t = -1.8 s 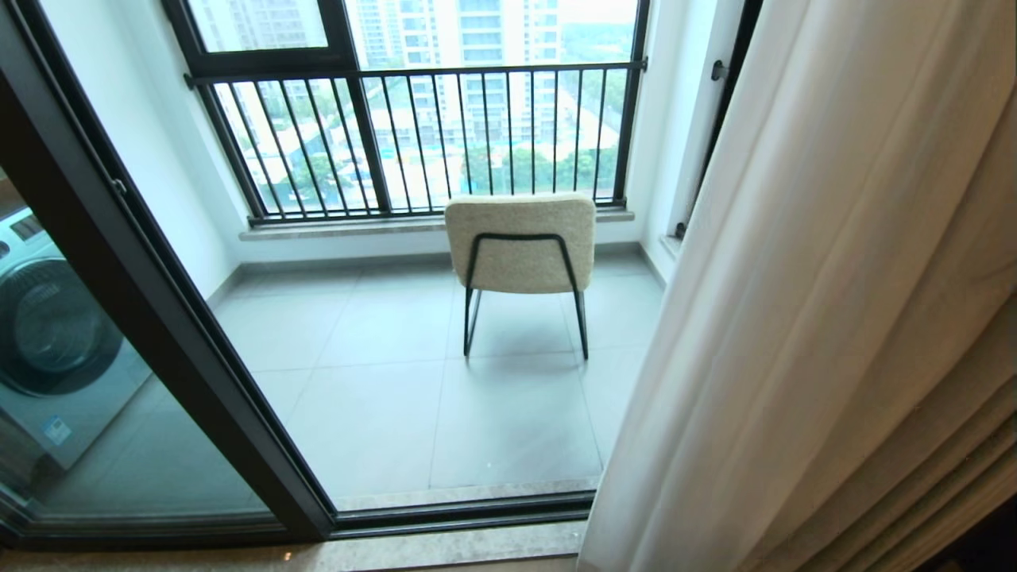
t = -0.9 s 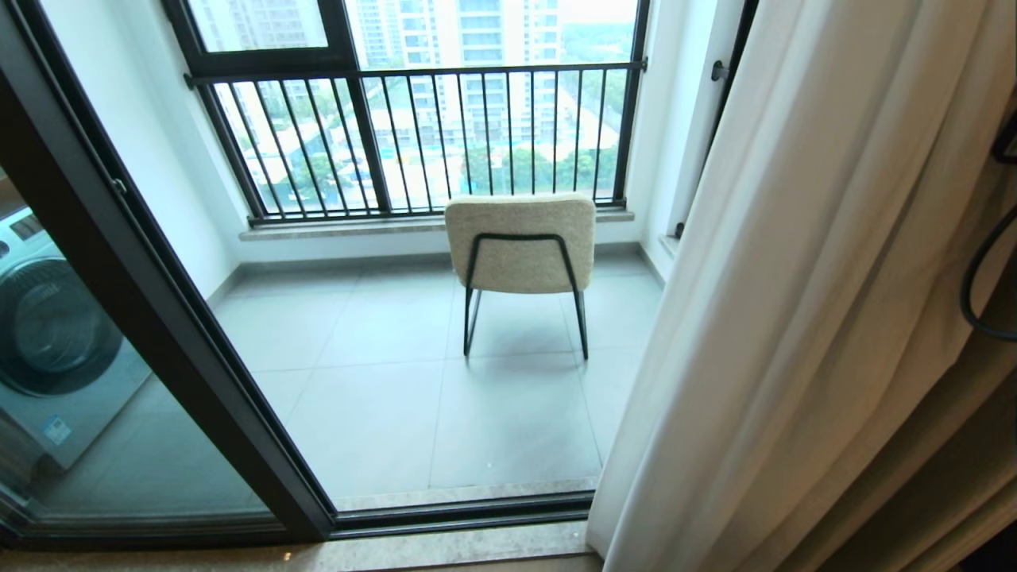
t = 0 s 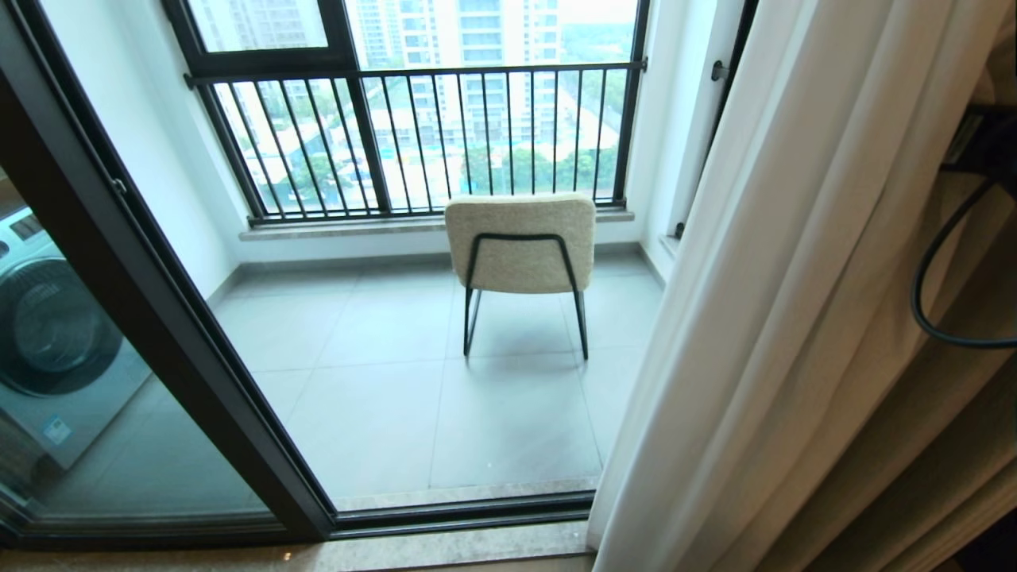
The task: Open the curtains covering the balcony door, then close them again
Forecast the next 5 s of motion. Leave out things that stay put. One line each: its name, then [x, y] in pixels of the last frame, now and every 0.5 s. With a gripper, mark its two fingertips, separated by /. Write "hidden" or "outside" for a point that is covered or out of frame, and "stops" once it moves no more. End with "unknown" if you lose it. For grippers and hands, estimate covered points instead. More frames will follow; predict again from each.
white sheer curtain: [790, 256] [784, 255] [777, 253] [773, 254] [785, 257] [805, 264] [814, 268] [815, 268] [812, 265] stops
black robot gripper: [946, 116]/[971, 98] [934, 116]/[959, 98] [927, 114]/[952, 97] [929, 109]/[947, 99] [934, 115]/[943, 110] [948, 158]/[954, 152] [977, 209]/[984, 202] [1009, 266]/[1014, 258] outside outside outside

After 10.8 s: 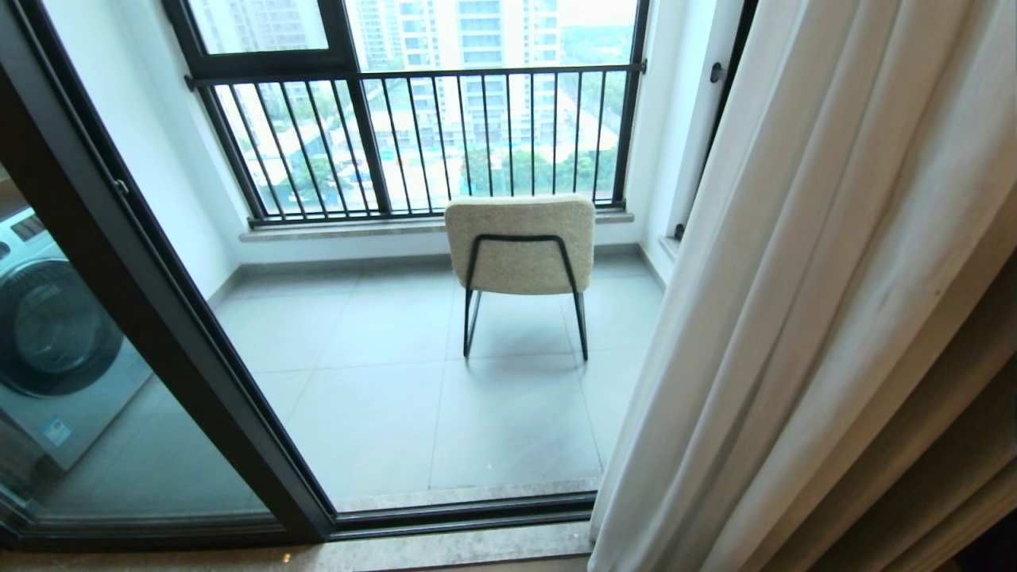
black robot gripper: outside outside outside outside outside outside outside outside [973, 21]/[984, 13] [955, 29]/[966, 22] [931, 41]/[942, 35]

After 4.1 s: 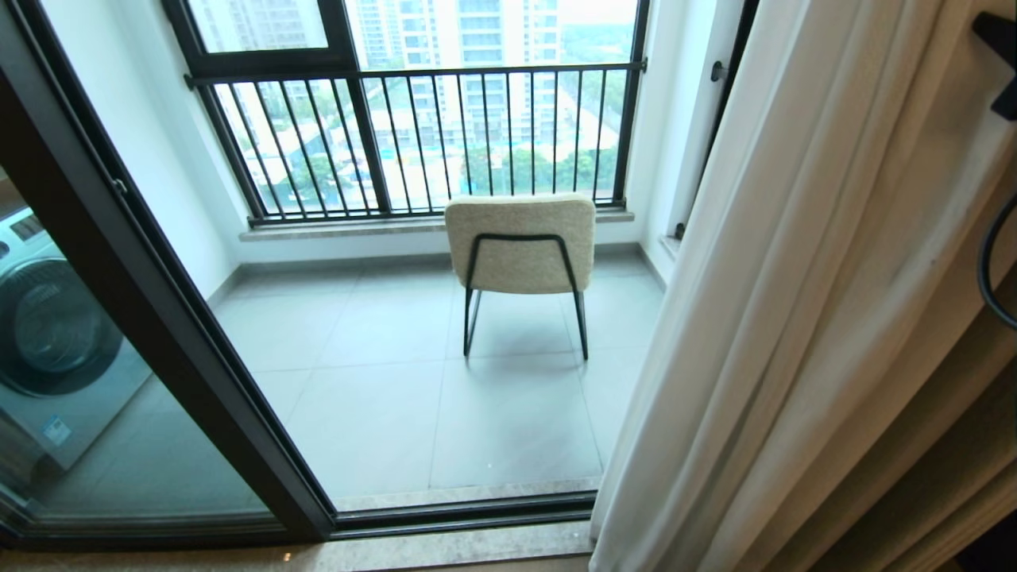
white sheer curtain: [807, 261] [807, 261] [807, 262] [809, 265] [811, 267] [812, 269] [814, 270] [813, 270] [822, 273] [846, 286] [863, 298]
black robot gripper: [973, 21]/[984, 13] [949, 33]/[960, 25] [926, 45]/[938, 38] [907, 49]/[917, 41] [909, 51]/[918, 43] [911, 54]/[919, 46] [912, 58]/[920, 50] [911, 59]/[919, 51] [913, 59]/[921, 51] [917, 57]/[925, 49] [906, 55]/[914, 47]

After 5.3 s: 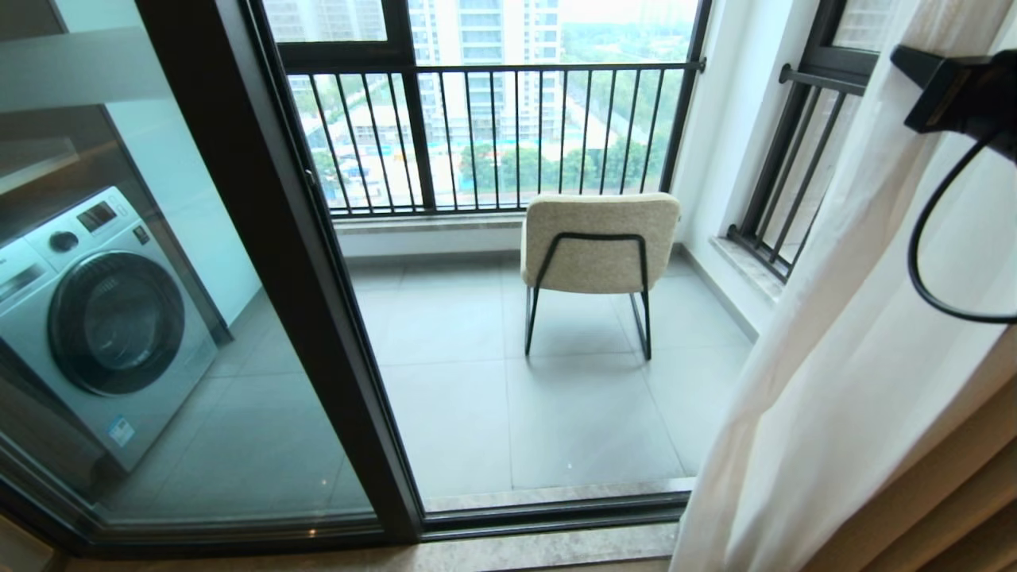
white sheer curtain: [871, 297] [874, 313] [877, 328] [877, 338] [873, 335] [869, 333] [866, 329] [863, 325] [857, 322] stops
black robot gripper: [890, 54]/[898, 46] [886, 52]/[894, 44] [882, 50]/[889, 42] [879, 49]/[887, 41] [879, 49]/[887, 41] [877, 49]/[885, 41] [868, 48]/[876, 40] [862, 48]/[870, 40] [864, 48]/[872, 40] [866, 48]/[874, 40] [833, 42]/[841, 34]

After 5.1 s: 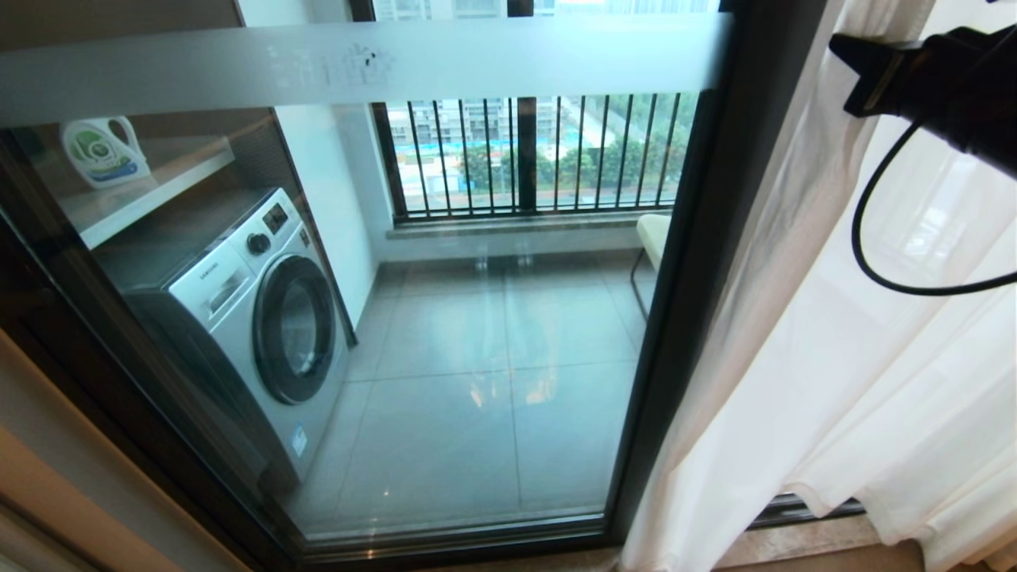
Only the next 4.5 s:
white sheer curtain: [853, 315] [835, 302] [817, 289] [792, 282] [768, 276] [750, 273] [737, 272] stops
black robot gripper: [828, 41]/[836, 33] [769, 35]/[777, 28] [698, 30]/[705, 22] [623, 27]/[632, 20] [553, 24]/[563, 18] [512, 25]/[521, 18] [488, 22]/[497, 16] [489, 22]/[499, 16] [495, 21]/[505, 16] [497, 19]/[507, 14]

